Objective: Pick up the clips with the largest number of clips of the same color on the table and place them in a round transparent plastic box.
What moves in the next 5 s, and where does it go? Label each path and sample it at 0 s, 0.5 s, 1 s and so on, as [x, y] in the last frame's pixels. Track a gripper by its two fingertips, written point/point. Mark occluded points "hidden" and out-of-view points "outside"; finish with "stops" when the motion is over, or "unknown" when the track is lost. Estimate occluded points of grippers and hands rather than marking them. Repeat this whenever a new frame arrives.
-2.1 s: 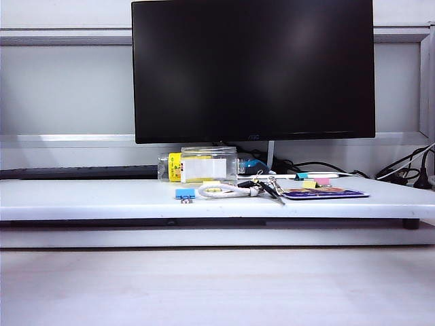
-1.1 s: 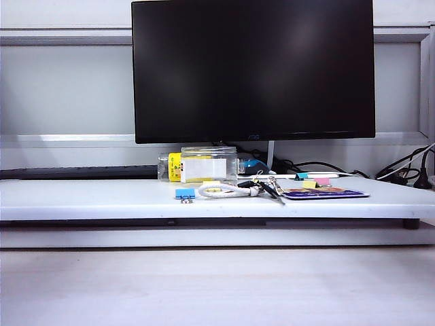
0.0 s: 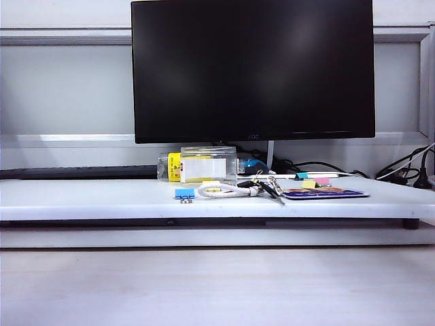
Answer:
yellow binder clip: [257, 180] [257, 180] [257, 180] [257, 180] [257, 180] [257, 180] [257, 180] [256, 180] [248, 179] [240, 157] [216, 113]
robot's left gripper: outside outside [50, 100]/[72, 73] [107, 107]/[134, 92] [123, 64]/[148, 51] [121, 86]/[147, 75] [119, 91]/[145, 80] [119, 93]/[144, 82] [115, 100]/[141, 90] [112, 105]/[139, 94] [113, 104]/[139, 93]
robot's right gripper: outside [385, 32]/[389, 36] [282, 88]/[288, 95] [254, 133]/[261, 142] [250, 155]/[258, 164] [257, 165]/[265, 172] [257, 167]/[265, 174] [256, 175]/[262, 179] [251, 176]/[251, 176] [247, 146]/[247, 146] [221, 105]/[221, 105]

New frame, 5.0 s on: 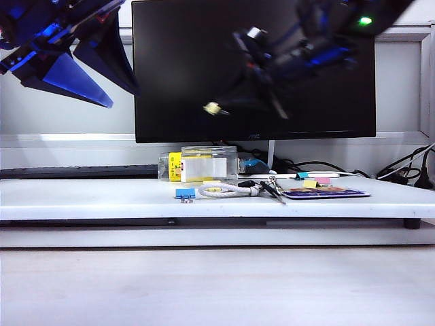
yellow binder clip: [213, 109] [203, 138] [207, 163] [211, 179] stops
yellow binder clip: [310, 184] [310, 184] [310, 184] [310, 184] [310, 184] [310, 184] [309, 184] [305, 184] [301, 183] [272, 149] [216, 113]
robot's left gripper: [113, 104]/[139, 93] [108, 112]/[135, 102] [108, 112]/[135, 102] [108, 112]/[135, 102] [114, 111]/[140, 100] [115, 115]/[141, 102] [116, 116]/[143, 103] [116, 116]/[143, 103] [116, 116]/[143, 103] [116, 116]/[143, 103] [113, 117]/[139, 106]
robot's right gripper: [216, 102]/[216, 103] [208, 133]/[208, 134] [201, 126]/[213, 138] [250, 94]/[262, 103] [291, 150]/[304, 154] [308, 175]/[322, 177] [306, 173]/[320, 175] [305, 186]/[317, 187] [305, 186]/[311, 186] [280, 150]/[286, 153] [216, 108]/[221, 112]

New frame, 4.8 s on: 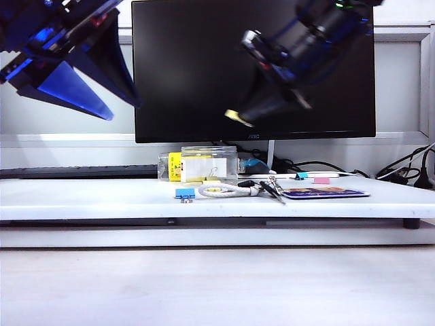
yellow binder clip: [234, 115] [207, 118] [208, 137] [201, 173] [200, 181] stops
robot's left gripper: [114, 116]/[140, 105] [112, 117]/[138, 107] [111, 118]/[138, 107] [111, 118]/[138, 107] [106, 125]/[133, 115] [96, 138]/[123, 127] [94, 139]/[122, 129] [89, 145]/[117, 135] [84, 149]/[112, 140] [84, 149]/[112, 140] [81, 152]/[109, 143]
robot's right gripper: [239, 117]/[244, 120] [210, 128]/[215, 132] [208, 133]/[216, 138] [207, 130]/[214, 135] [203, 149]/[216, 151] [200, 164]/[223, 168] [193, 179]/[224, 178] [198, 182]/[230, 184] [197, 189]/[220, 191] [186, 190]/[215, 192] [188, 193]/[216, 194]

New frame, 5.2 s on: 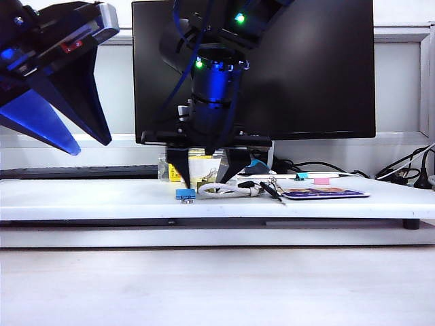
yellow binder clip: [206, 187] [206, 187] [203, 170] [203, 136] [209, 127] [206, 141] [201, 162] [196, 181] stops
robot's left gripper: [80, 152]/[109, 143] [76, 156]/[105, 147] [76, 156]/[105, 147] [76, 156]/[105, 147] [85, 149]/[113, 139] [89, 144]/[117, 134] [91, 142]/[119, 132] [92, 130]/[119, 124] [68, 15]/[92, 5] outside outside
robot's right gripper: [191, 194]/[218, 194] [198, 194]/[215, 194] [191, 170]/[208, 169] [194, 133]/[210, 134] [207, 116]/[222, 119] [196, 143]/[210, 146] [193, 147]/[214, 150] [194, 107]/[214, 110] [249, 25]/[265, 30] outside outside

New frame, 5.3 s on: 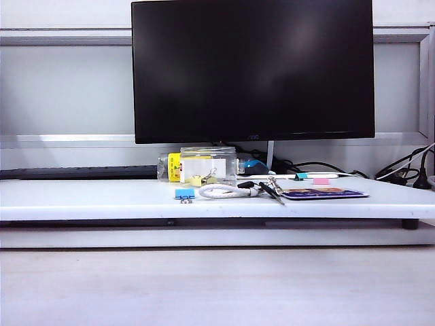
robot's right gripper: outside outside outside [422, 11]/[422, 11] [422, 70]/[422, 70] [428, 134]/[428, 134] outside outside outside outside outside

